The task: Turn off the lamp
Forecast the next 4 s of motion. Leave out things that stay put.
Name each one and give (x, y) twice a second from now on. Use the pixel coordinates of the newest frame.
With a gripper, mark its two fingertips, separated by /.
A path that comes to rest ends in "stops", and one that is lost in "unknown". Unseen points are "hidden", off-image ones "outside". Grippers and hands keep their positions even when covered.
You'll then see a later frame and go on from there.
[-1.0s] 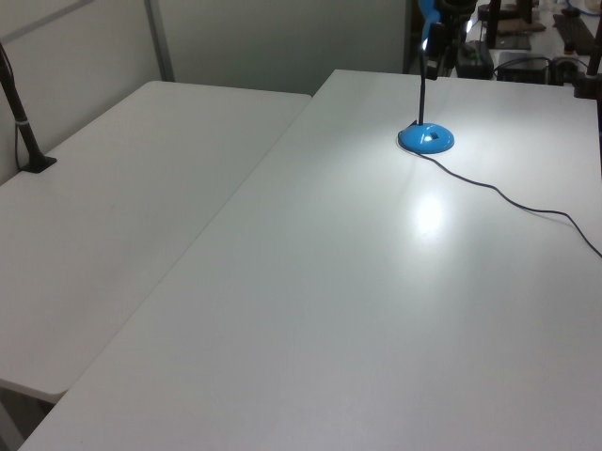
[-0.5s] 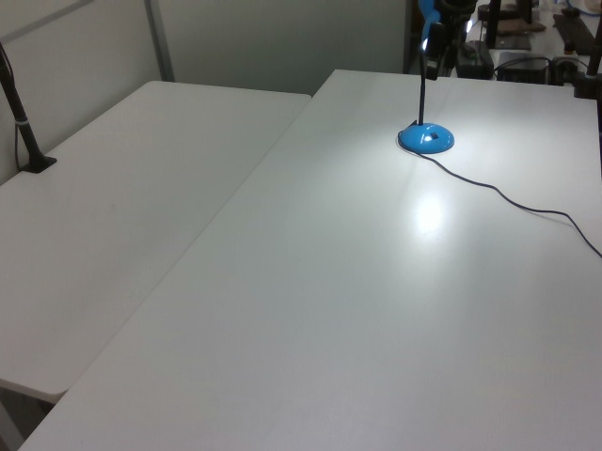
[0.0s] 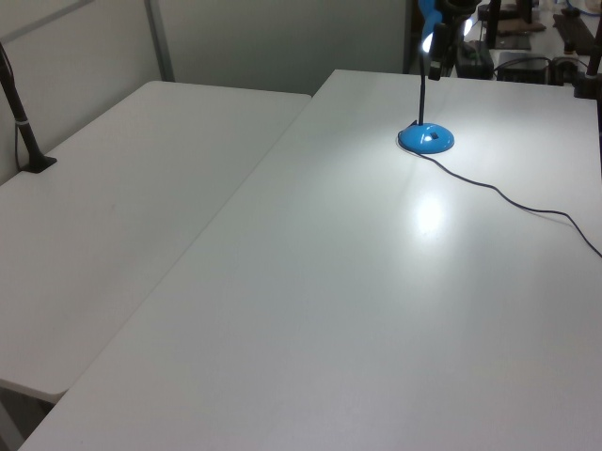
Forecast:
gripper: (447, 68)/(435, 80) (465, 75)/(463, 94) (455, 99)/(451, 110) (437, 128)/(437, 128) (438, 133)/(438, 133) (438, 136)/(438, 136) (436, 136)/(436, 136) (440, 140)/(440, 140) (461, 131)/(460, 138)

